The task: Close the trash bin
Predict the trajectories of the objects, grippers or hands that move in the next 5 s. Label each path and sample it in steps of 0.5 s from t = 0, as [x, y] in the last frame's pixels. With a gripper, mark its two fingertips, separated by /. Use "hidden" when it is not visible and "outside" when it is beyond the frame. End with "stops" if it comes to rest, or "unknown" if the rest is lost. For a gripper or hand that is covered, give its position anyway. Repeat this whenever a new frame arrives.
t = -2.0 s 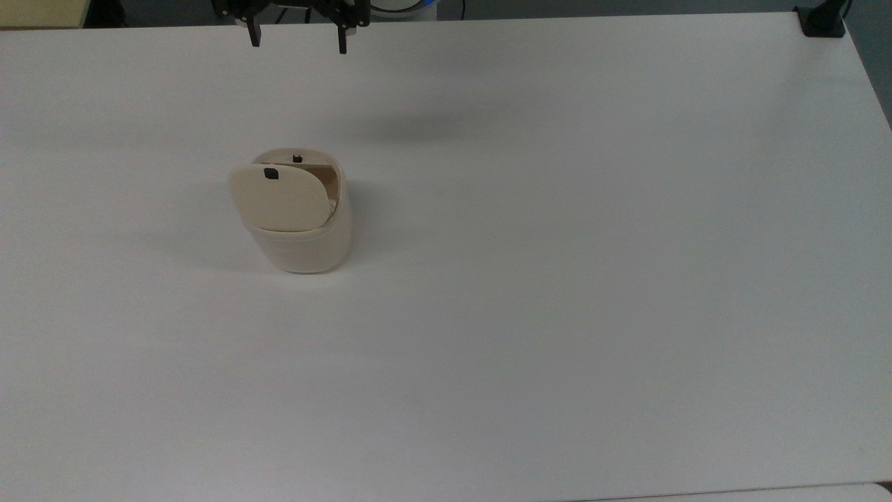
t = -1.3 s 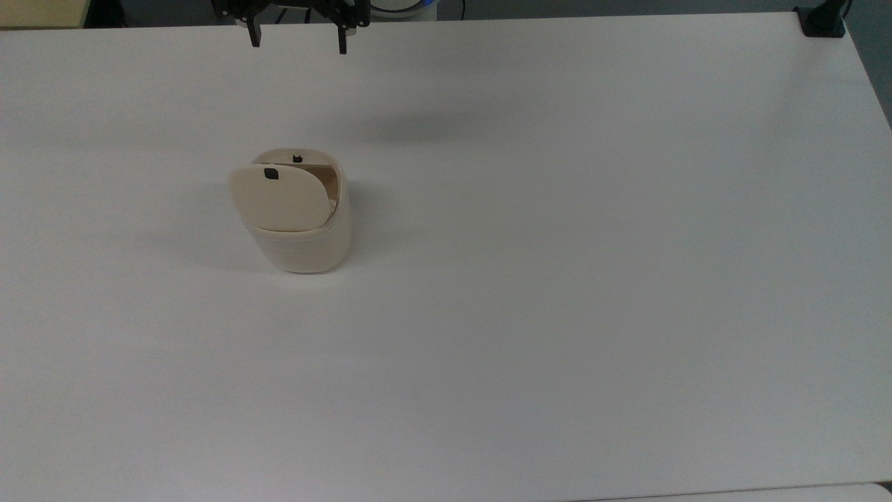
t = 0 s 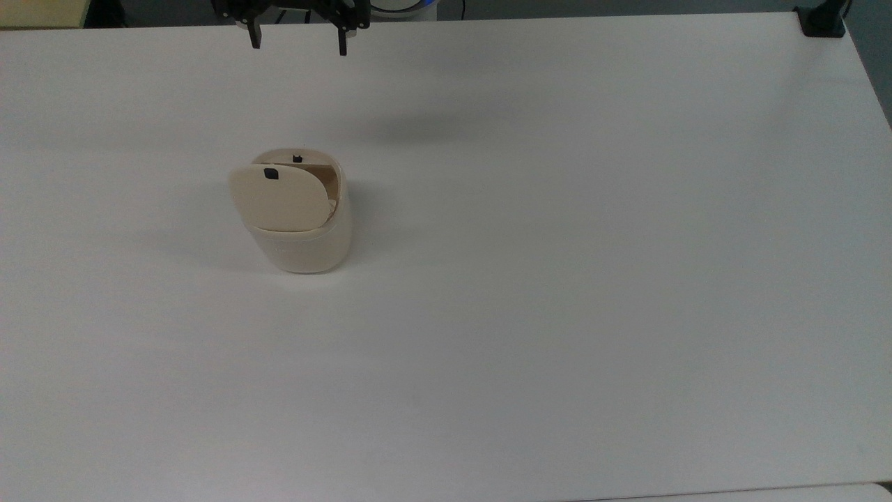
gripper: [264, 44]/[341, 51] [265, 49]/[342, 55] [267, 50]/[344, 56] [267, 50]/[344, 56] [267, 50]/[344, 56] [268, 50]/[345, 56] [272, 52]/[348, 58] [273, 52]/[350, 58] stops

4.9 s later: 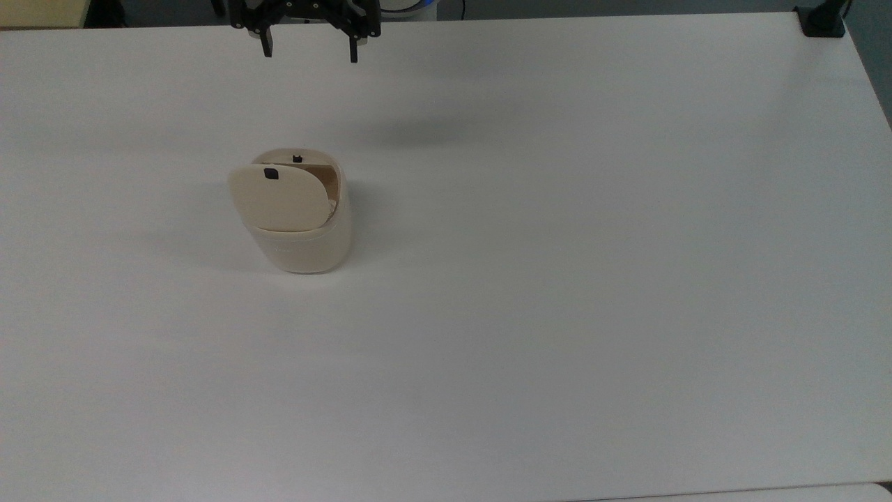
gripper: [276, 53]/[352, 58] [287, 54]/[362, 58] [287, 54]/[362, 58] [287, 54]/[362, 58] [288, 52]/[362, 56] [299, 48]/[372, 52] stops

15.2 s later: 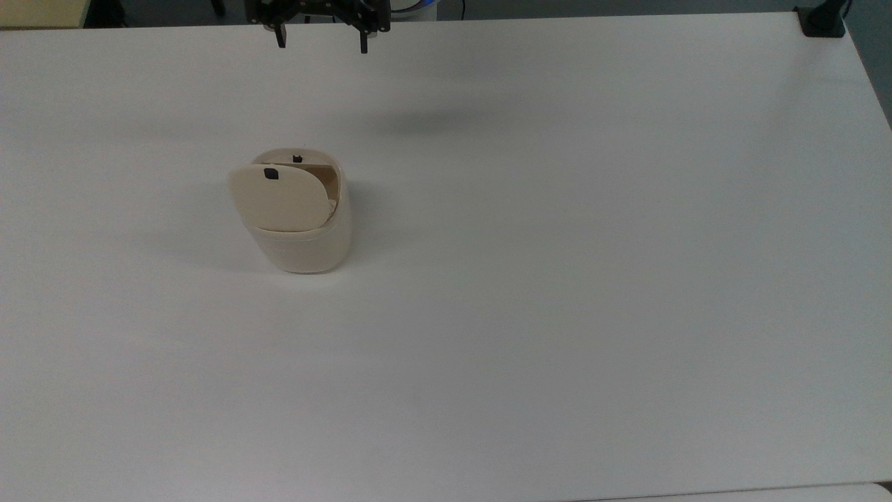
gripper: [290, 45]/[362, 50] [289, 45]/[362, 50] [285, 33]/[361, 39] [281, 29]/[359, 35] [291, 43]/[325, 46] [290, 81]/[291, 81] [260, 142]/[261, 142] [269, 182]/[270, 182] [266, 172]/[267, 172] [265, 177]/[266, 177] [270, 187]/[270, 187]

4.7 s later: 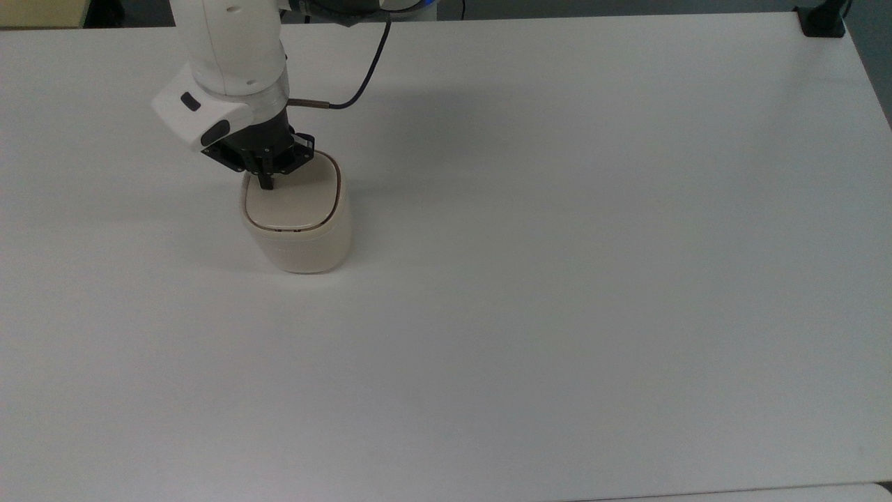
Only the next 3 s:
gripper: [269, 185]/[270, 185] [270, 187]/[270, 187] [280, 164]/[281, 164] [295, 175]/[296, 175] [296, 174]/[297, 174] [341, 131]/[343, 131] [343, 65]/[357, 66]

